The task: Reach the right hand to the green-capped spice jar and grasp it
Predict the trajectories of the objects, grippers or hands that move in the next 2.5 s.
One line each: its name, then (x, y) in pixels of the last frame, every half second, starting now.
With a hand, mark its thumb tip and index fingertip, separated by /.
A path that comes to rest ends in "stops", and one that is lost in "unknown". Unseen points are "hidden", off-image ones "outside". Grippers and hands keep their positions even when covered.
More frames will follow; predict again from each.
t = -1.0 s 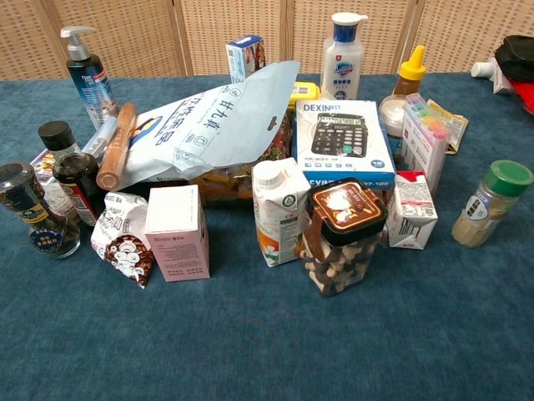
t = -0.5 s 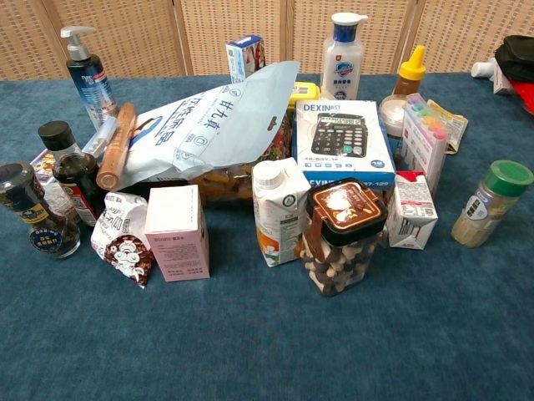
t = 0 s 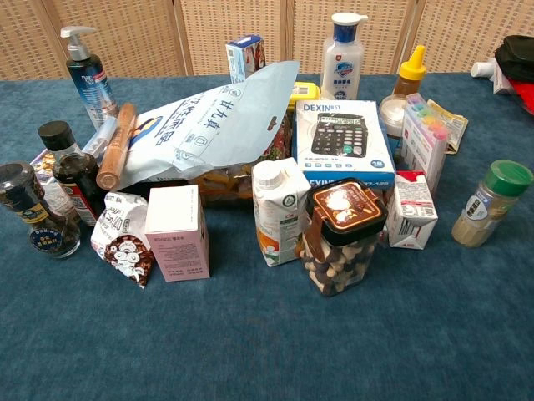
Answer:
green-capped spice jar: (491, 203) (491, 203) (491, 203) (495, 206) (512, 191) (530, 163)
right robot hand: outside (514, 235)/(501, 141) (483, 234)/(483, 153) (472, 214)/(481, 159) (492, 182)/(502, 156) (517, 150)/(529, 122)

